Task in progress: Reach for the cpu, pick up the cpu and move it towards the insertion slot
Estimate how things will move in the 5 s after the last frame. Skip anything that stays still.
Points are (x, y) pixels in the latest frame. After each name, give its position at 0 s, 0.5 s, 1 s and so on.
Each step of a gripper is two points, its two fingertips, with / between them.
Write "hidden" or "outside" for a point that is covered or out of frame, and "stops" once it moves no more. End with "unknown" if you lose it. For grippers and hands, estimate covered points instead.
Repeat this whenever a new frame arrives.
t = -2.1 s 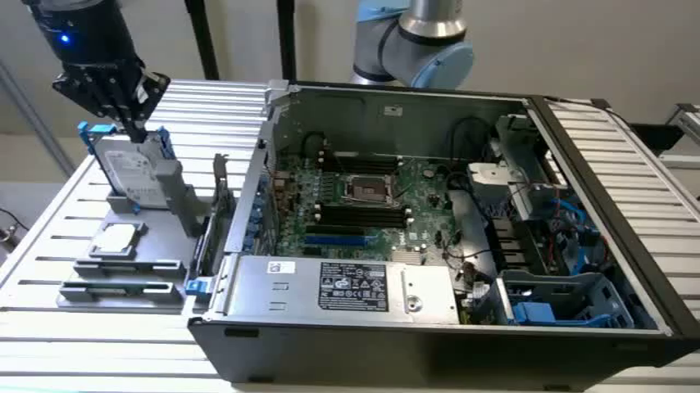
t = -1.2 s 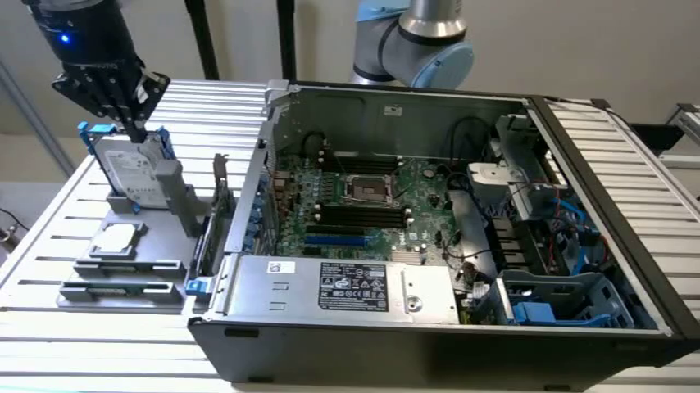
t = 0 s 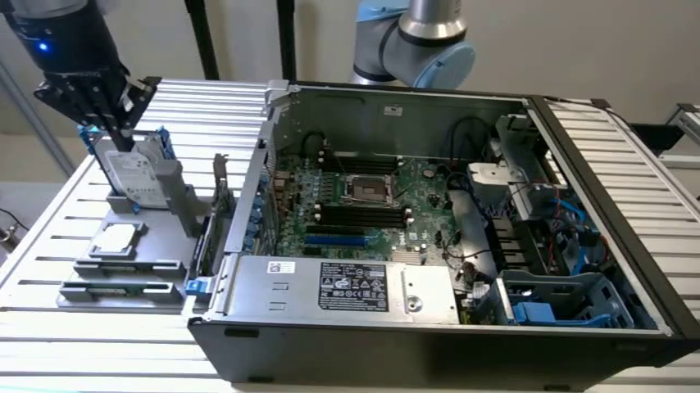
gripper: (127, 149)/(126, 149) (112, 153)/(111, 153) (98, 156)/(97, 156) (85, 157)/(85, 157) (80, 159)/(79, 159) (82, 160)/(76, 159) (89, 161)/(68, 160) (96, 162)/(56, 161) (102, 165)/(52, 164) (104, 171)/(55, 170) (107, 177)/(59, 175)

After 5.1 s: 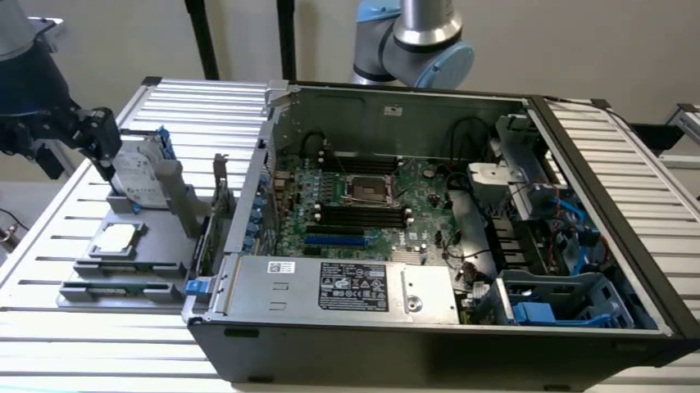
gripper: (108, 178)/(60, 176) (110, 183)/(63, 182) (112, 189)/(65, 188) (115, 196)/(68, 195) (118, 203)/(71, 202) (120, 209)/(74, 208) (122, 214)/(77, 213) (125, 218)/(80, 218) (127, 222)/(83, 222) (130, 226)/(86, 226) (132, 230)/(89, 230)

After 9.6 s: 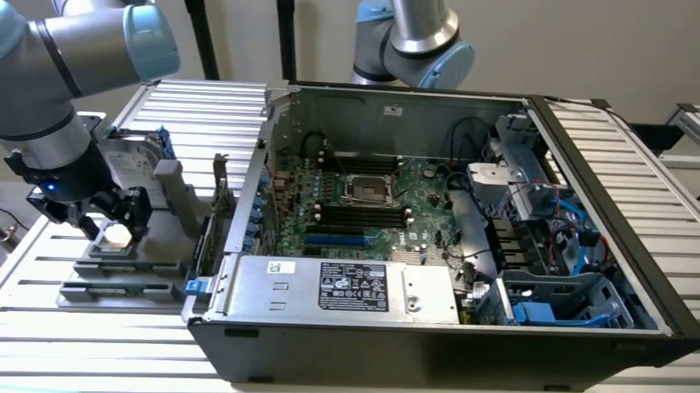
silver square CPU: (116, 238) (116, 238) (116, 238) (116, 238) (116, 238) (114, 235) (110, 228) (106, 220) (102, 213) (100, 203) (99, 193)
gripper: (138, 238)/(96, 237) (138, 238)/(96, 237) (136, 238)/(99, 238) (136, 239)/(100, 238) (134, 239)/(103, 239) (133, 238)/(102, 238) (130, 234)/(99, 233) (125, 225)/(93, 225) (120, 215)/(87, 215) (118, 205)/(84, 204) (118, 194)/(82, 193)

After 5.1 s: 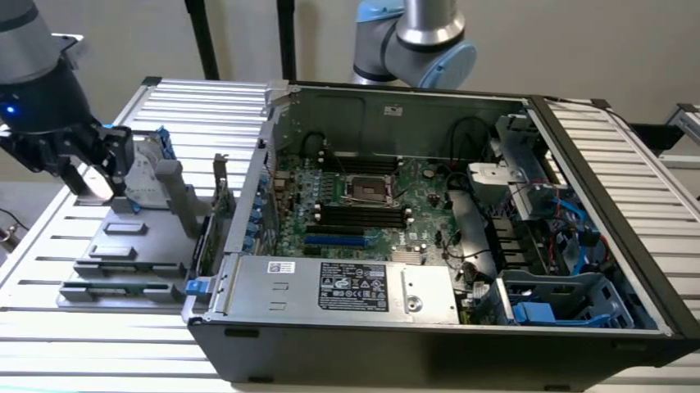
silver square CPU: (98, 191) (108, 180) (118, 169) (127, 157) (137, 146) (156, 142) (175, 138) (194, 134) (214, 132) (235, 130) (256, 129)
gripper: (119, 191)/(83, 190) (125, 179)/(88, 178) (135, 167)/(97, 166) (148, 155)/(108, 153) (164, 146)/(123, 144) (182, 141)/(141, 139) (201, 136)/(160, 134) (220, 134)/(180, 132) (240, 132)/(200, 131) (260, 131)/(220, 129) (280, 131)/(240, 129)

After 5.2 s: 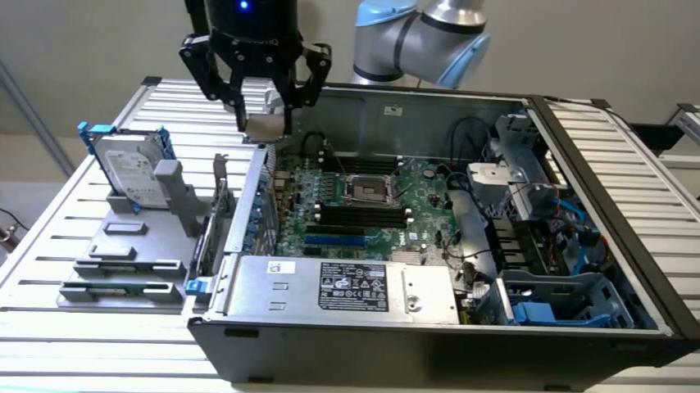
silver square CPU: (265, 129) (285, 128) (305, 127) (323, 125) (338, 121) (344, 115) (351, 111) (360, 108) (371, 107) (378, 108) (381, 109)
gripper: (288, 130)/(249, 129) (308, 130)/(269, 128) (327, 131)/(289, 129) (347, 129)/(309, 128) (356, 123)/(319, 121) (362, 116)/(326, 114) (369, 112)/(334, 110) (378, 111)/(343, 109) (388, 110)/(354, 109) (395, 111)/(362, 109) (397, 112)/(364, 110)

